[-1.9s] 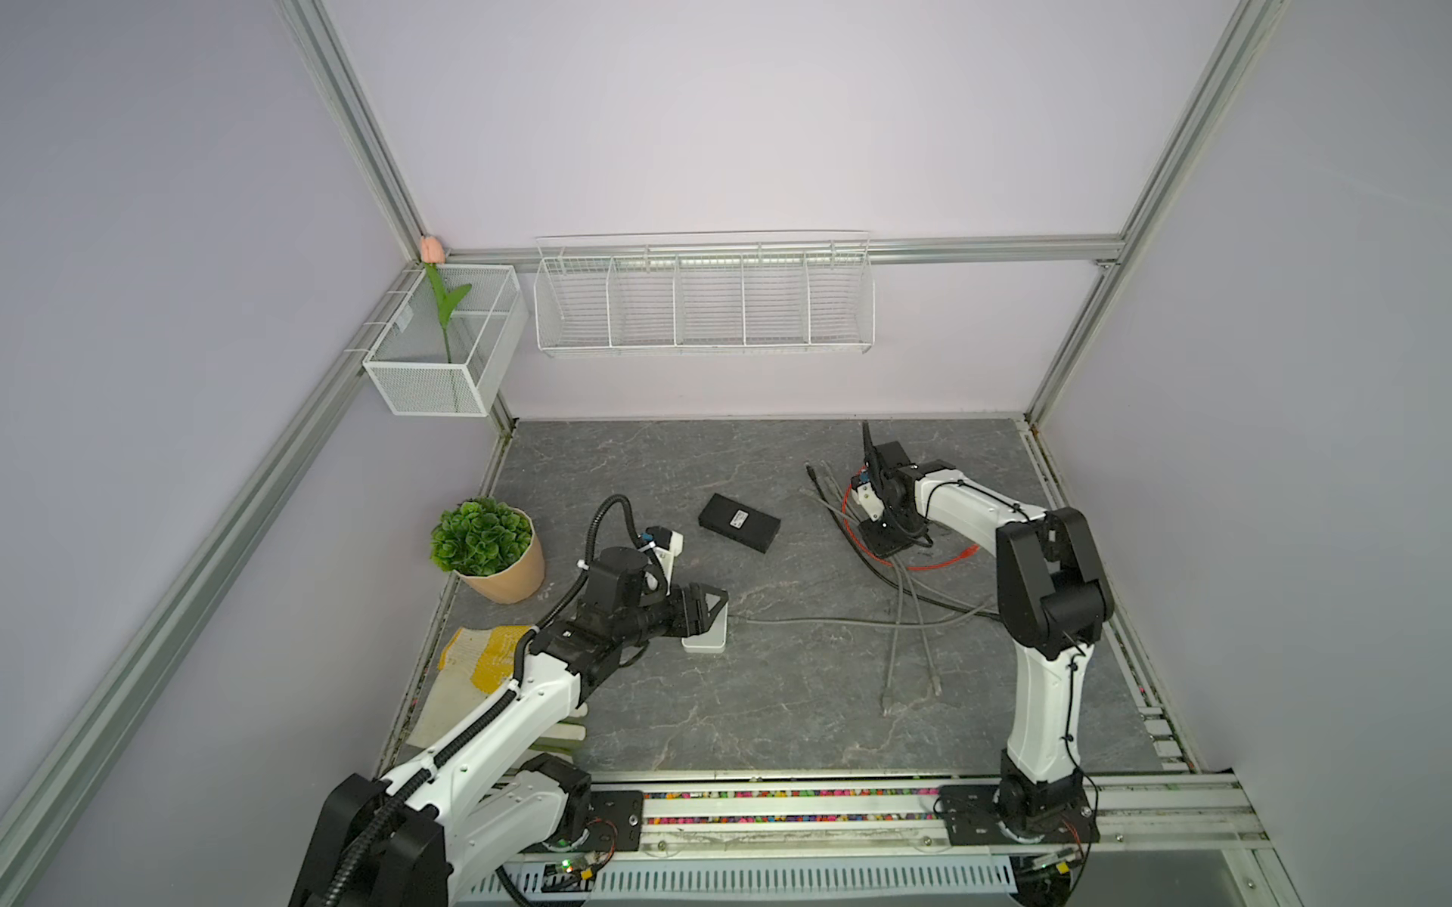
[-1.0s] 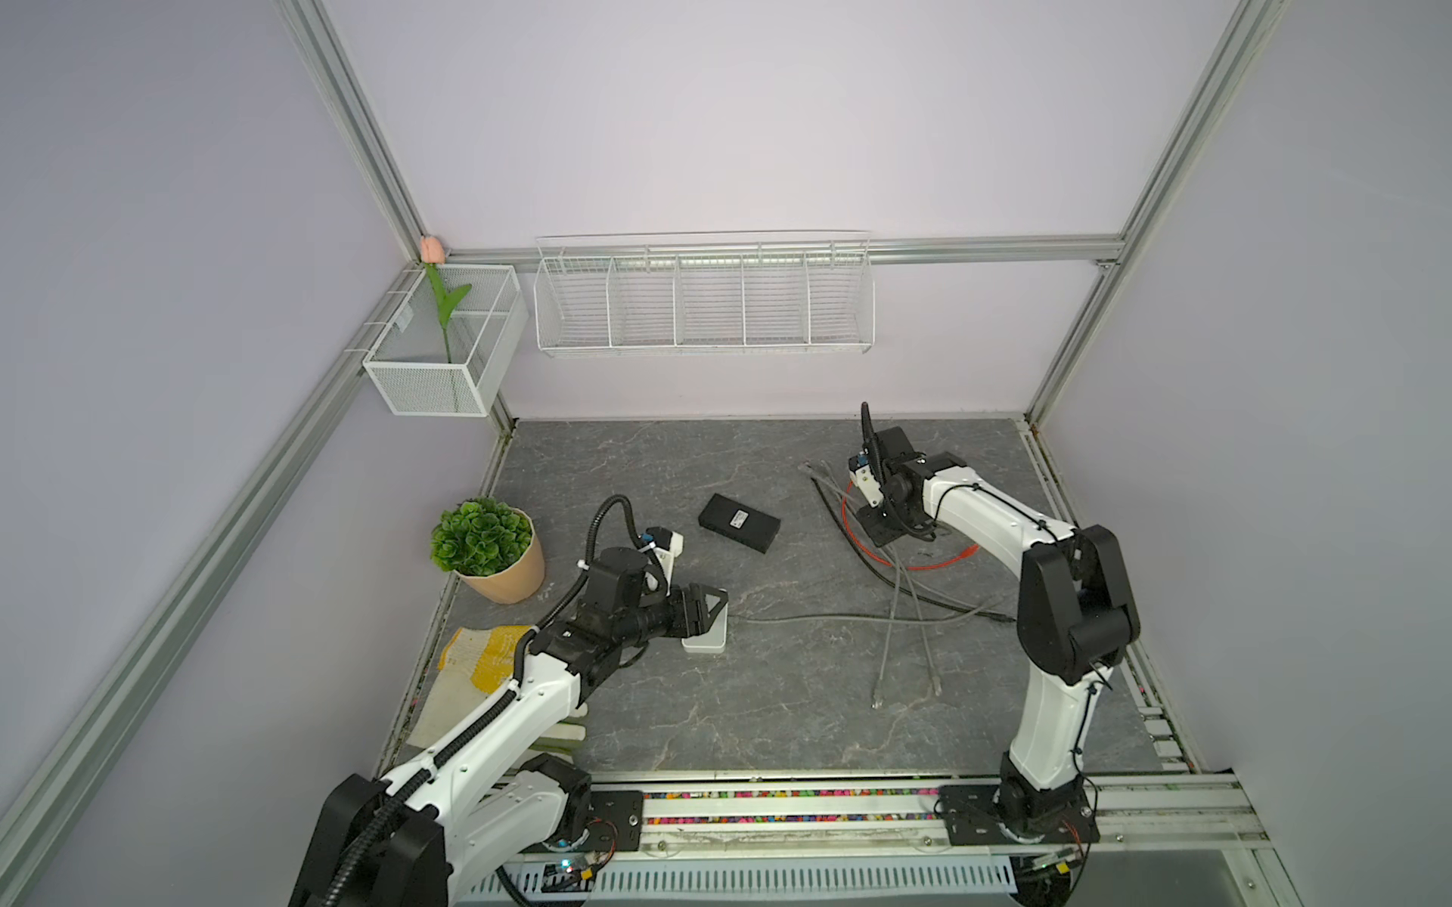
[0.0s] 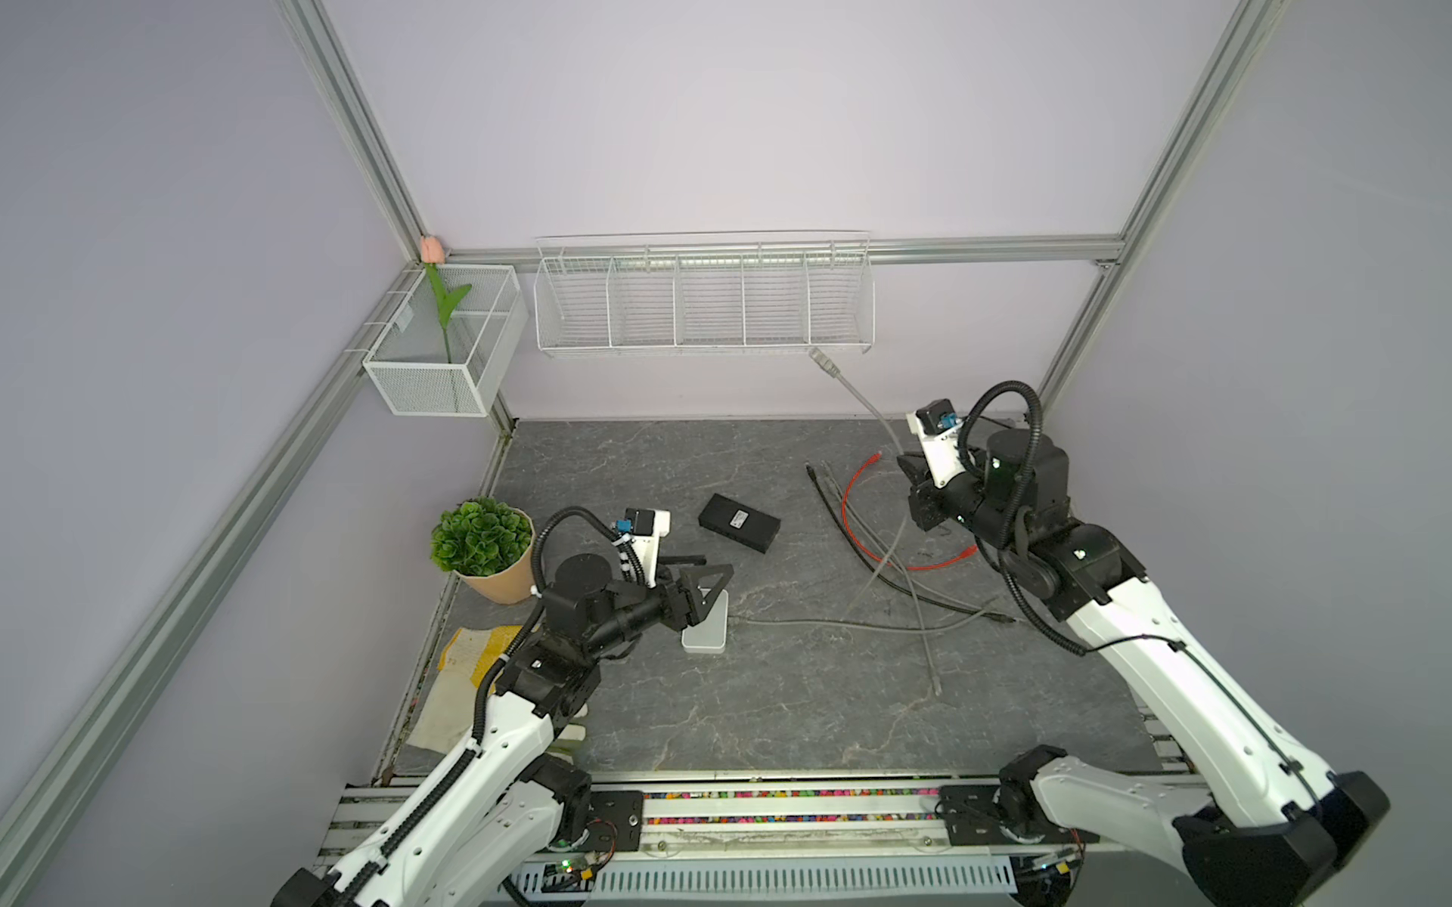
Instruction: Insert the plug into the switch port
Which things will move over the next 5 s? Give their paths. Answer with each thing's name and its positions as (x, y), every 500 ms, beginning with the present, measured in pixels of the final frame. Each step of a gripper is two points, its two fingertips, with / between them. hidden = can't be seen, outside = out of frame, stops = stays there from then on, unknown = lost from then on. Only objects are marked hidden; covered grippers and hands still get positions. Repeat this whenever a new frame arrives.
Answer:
gray ethernet cable: (907, 467) (855, 497) (828, 510) (822, 515) (828, 509) (834, 518) (835, 522) (923, 465) (889, 594) (885, 600) (881, 606)
robot's left gripper: (702, 559)/(729, 568) (710, 503)/(734, 524) (749, 458)/(774, 480) (764, 447)/(767, 449) (800, 424)/(802, 428) (814, 462)/(815, 467) (816, 467)/(816, 473) (692, 395)/(745, 440) (668, 500)/(721, 516) (684, 547)/(731, 540) (711, 547)/(744, 539)
robot's right gripper: (899, 459)/(901, 458) (848, 487)/(849, 486) (818, 509)/(819, 507) (806, 514)/(807, 513) (822, 510)/(837, 479) (845, 509)/(841, 470) (814, 528)/(812, 525) (869, 435)/(871, 432) (861, 566)/(862, 564) (839, 579)/(840, 576) (837, 565)/(838, 563)

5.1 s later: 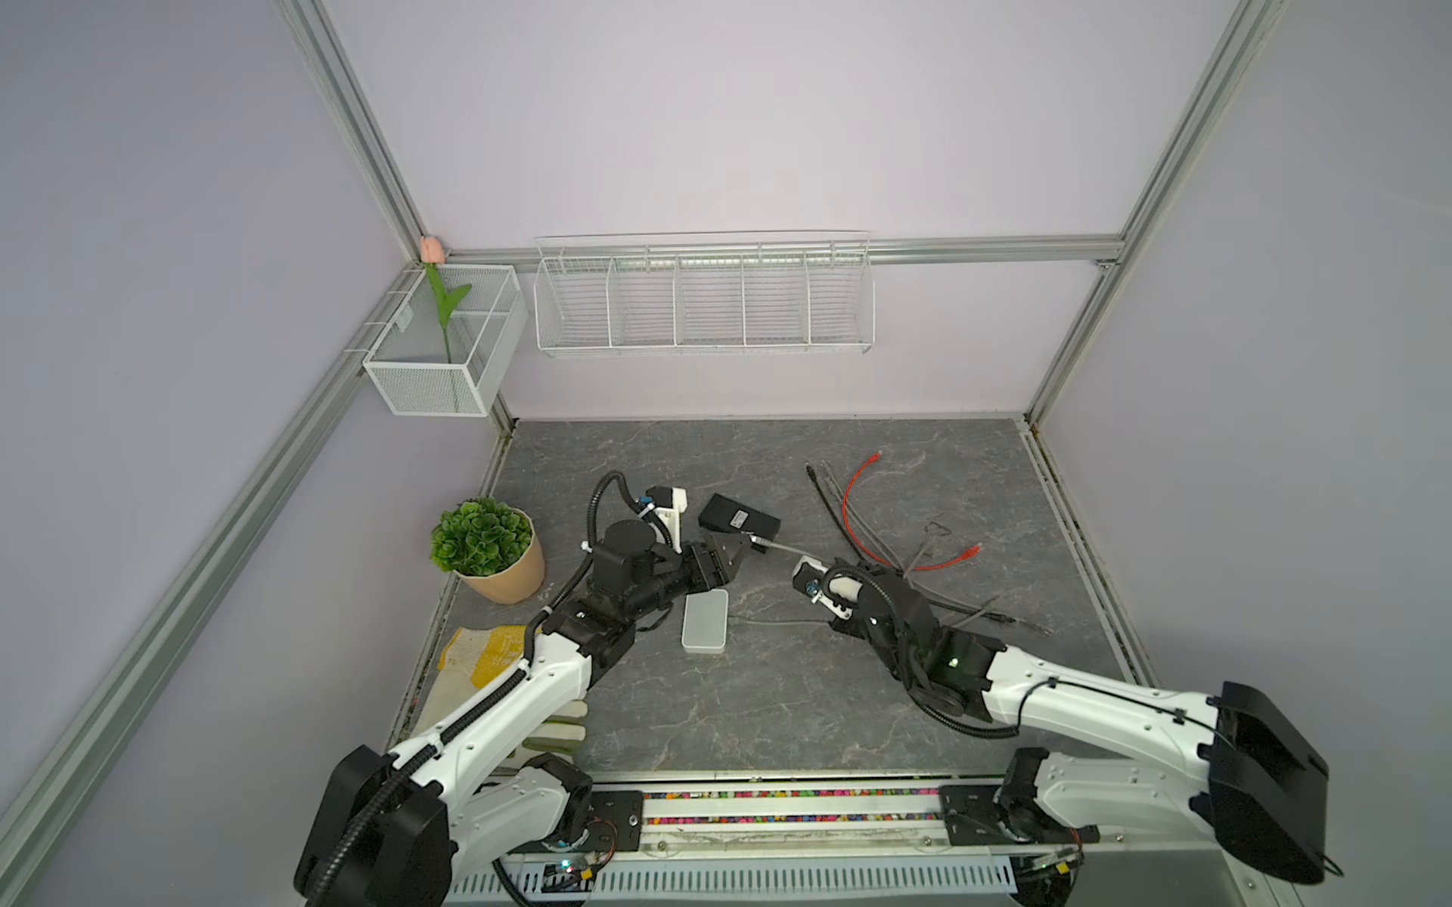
gray ethernet cable: (880, 608) (880, 608) (878, 608) (870, 612) (861, 615) (856, 618) stops
robot's left gripper: (716, 547)/(747, 539) (736, 538)/(751, 533) (747, 527)/(751, 526) (746, 529)/(750, 531) (757, 545)/(760, 549) (759, 556)/(761, 561) (758, 561)/(760, 566) (758, 562)/(760, 567) (759, 563)/(760, 569) (760, 566)/(762, 571) (733, 537)/(753, 553)
robot's right gripper: (836, 563)/(838, 561) (831, 567)/(832, 564) (829, 570)/(831, 567) (829, 582)/(848, 549) (804, 614)/(807, 588) (799, 610)/(799, 590) (784, 597)/(783, 581) (784, 601)/(783, 587) (782, 598)/(782, 595) (774, 604)/(774, 600) (783, 593)/(783, 591)

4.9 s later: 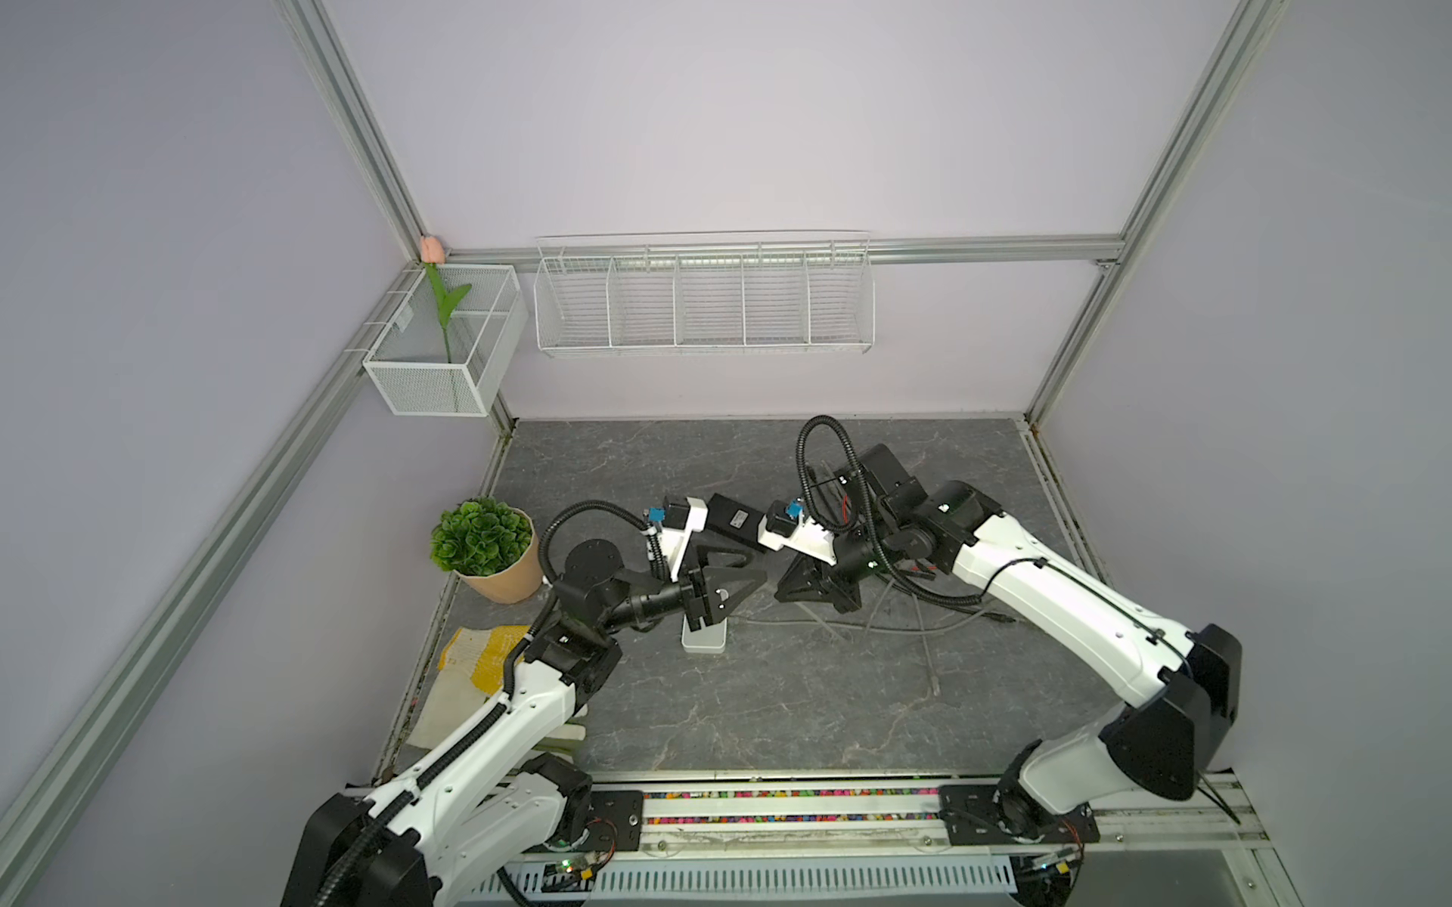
gray ethernet cable: (858, 628) (861, 624) (858, 634) (854, 643) (852, 646) stops
robot's left gripper: (750, 552)/(762, 573) (685, 561)/(708, 558) (673, 601)/(695, 596) (681, 620)/(700, 615) (690, 615)/(704, 611) stops
robot's right gripper: (779, 598)/(779, 595) (790, 618)/(791, 616) (776, 636)/(776, 634) (767, 641)/(767, 639) (764, 646)/(764, 643) (758, 647)/(758, 645) stops

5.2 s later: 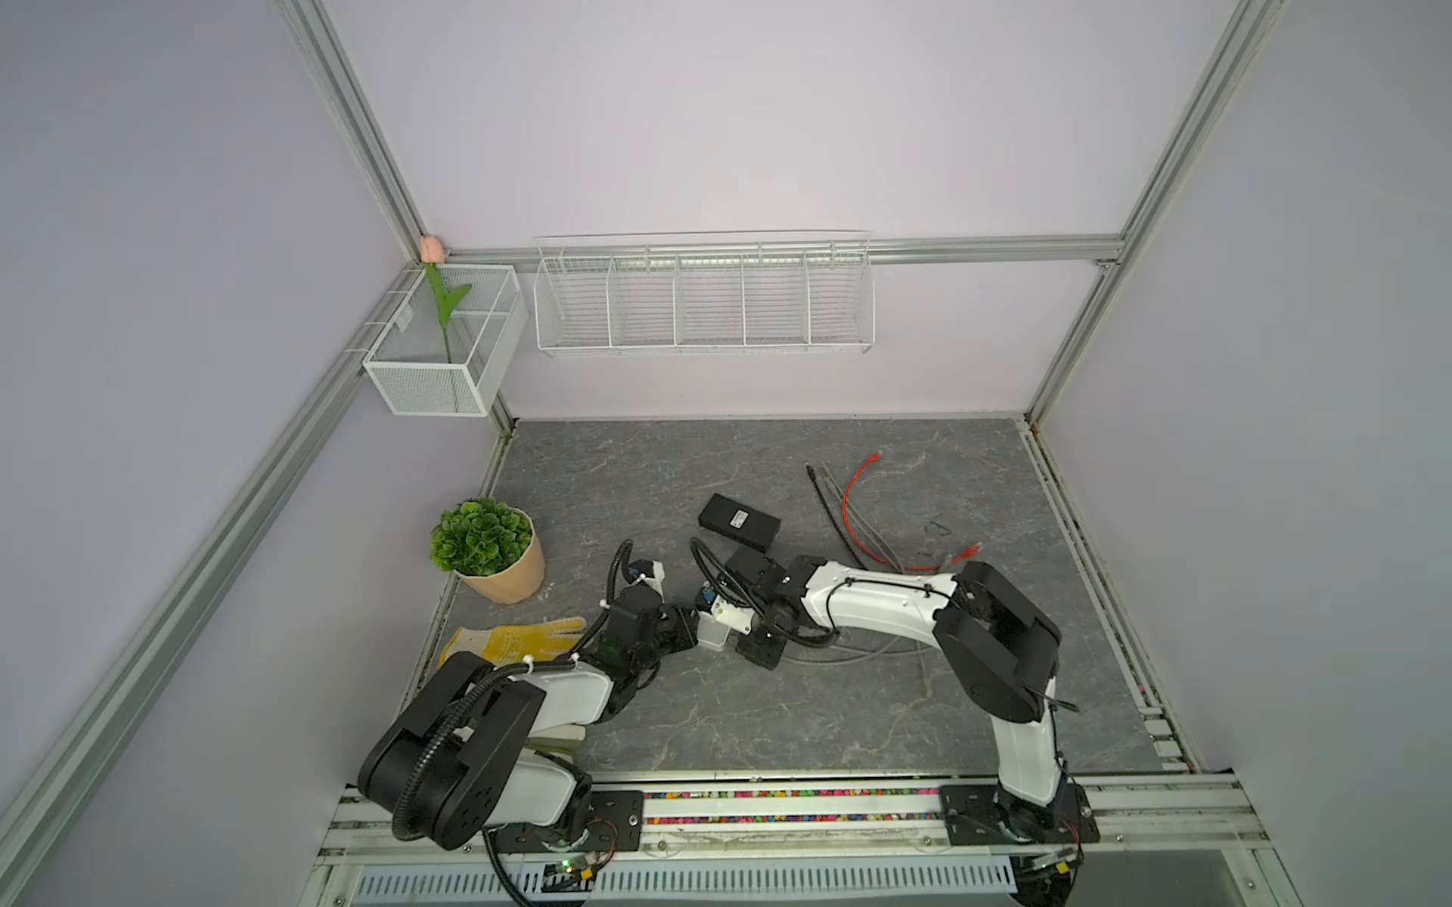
black ethernet cable: (885, 576) (885, 576) (885, 576) (885, 579) (885, 583) (885, 583) (880, 573) (876, 554) (912, 427) (889, 504) (867, 570)
white network switch: (719, 621) (705, 627) (691, 633) (686, 635) (690, 634) (699, 629) stops
robot's left gripper: (692, 615)/(702, 612) (667, 638)/(690, 632) (656, 638)/(684, 629) (656, 629)/(685, 619) (667, 617)/(695, 607) (678, 606)/(705, 596) (653, 580)/(682, 570) (655, 557)/(682, 554) (650, 551)/(677, 553) (682, 547)/(704, 553) (692, 541)/(712, 547)
robot's right gripper: (749, 650)/(749, 648) (725, 648)/(729, 639) (723, 658)/(728, 644) (776, 557)/(789, 544) (833, 544)/(848, 536) (841, 553)/(856, 545) (844, 554)/(850, 551) (843, 514)/(845, 514) (886, 400)/(889, 398) (880, 529)/(881, 527) (849, 557)/(851, 555)

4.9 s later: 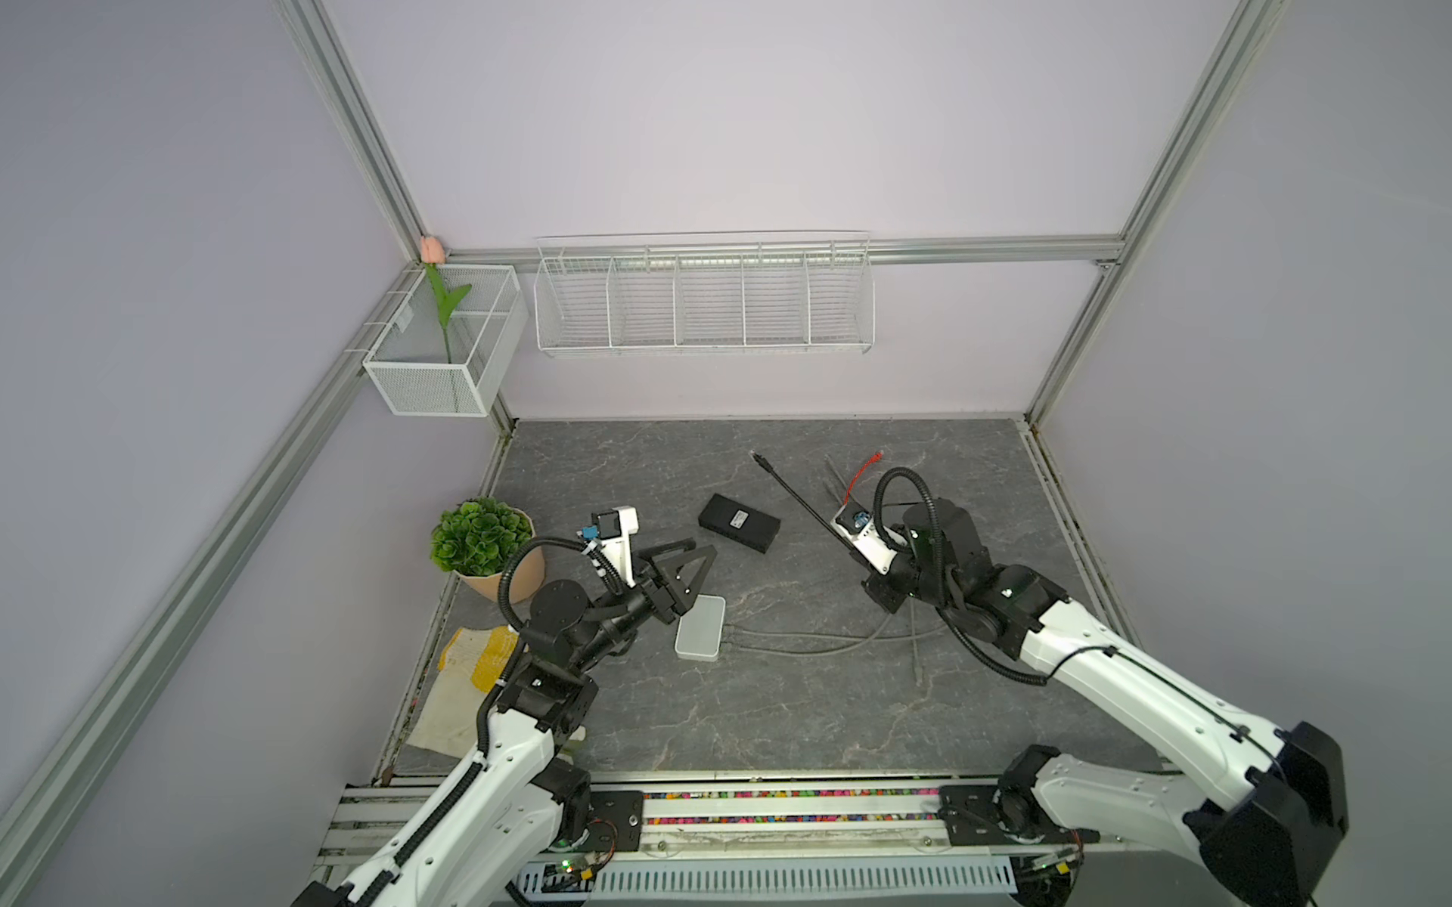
black ethernet cable: (871, 567) (849, 583) (844, 594) (844, 597) (841, 599) (836, 599) (830, 599) (821, 592) (821, 603) stops
robot's left gripper: (690, 541)/(711, 548) (702, 524)/(721, 526) (706, 508)/(725, 505) (710, 496)/(722, 494) (713, 498)/(718, 497) (706, 508)/(710, 507) (686, 521)/(707, 514) (678, 527)/(702, 538) (701, 543)/(713, 554) (709, 543)/(718, 551) (713, 545)/(716, 548)
robot's right gripper: (853, 554)/(855, 552) (835, 576)/(835, 574) (826, 591)/(827, 589) (822, 595)/(823, 593) (818, 604)/(831, 574) (755, 577)/(765, 550) (744, 570)/(744, 567) (778, 570)/(778, 567) (780, 587)/(779, 585) stops

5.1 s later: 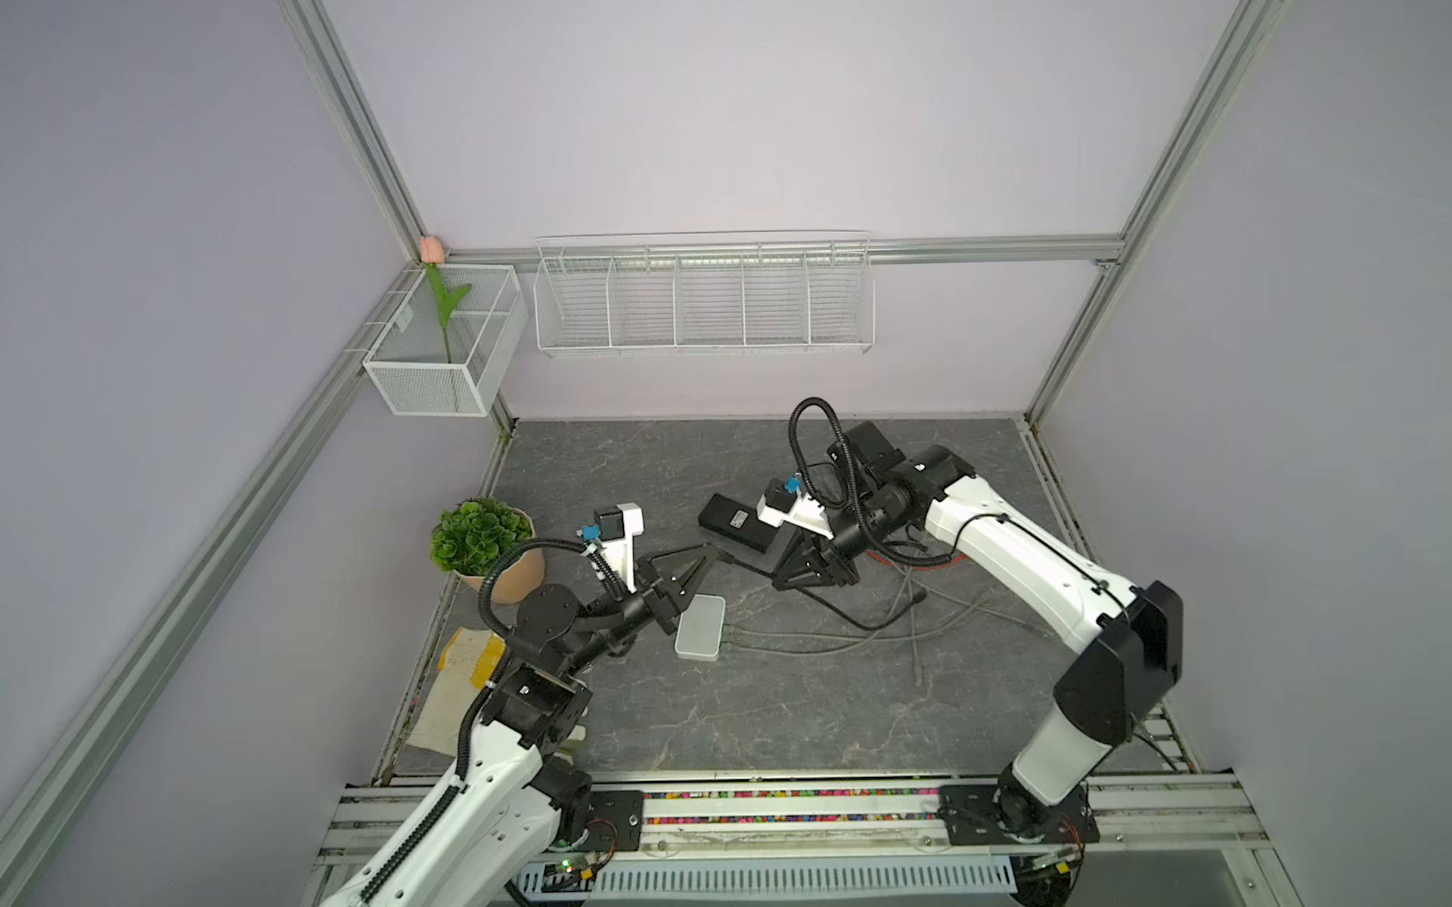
black ethernet cable: (821, 603) (817, 599) (818, 607) (819, 612) (819, 612) (819, 612) (819, 612) (823, 612) (856, 629) stops
robot's left gripper: (709, 546)/(712, 548) (695, 540)/(698, 541) (692, 538)/(695, 538) (694, 543)/(697, 543) (694, 544)/(698, 543) (694, 544)/(698, 543) (694, 545)/(698, 544) (682, 547)/(701, 544) (657, 559)/(683, 549) (670, 589)/(691, 580) (678, 595)/(697, 587)
robot's right gripper: (777, 588)/(776, 580) (770, 573)/(788, 519) (764, 528)/(798, 489) (742, 578)/(758, 535) (738, 567)/(746, 544) (729, 568)/(734, 548) (724, 566)/(727, 554) (729, 556)/(730, 553) (773, 585)/(773, 583) (776, 632)/(777, 630) (764, 627)/(765, 625)

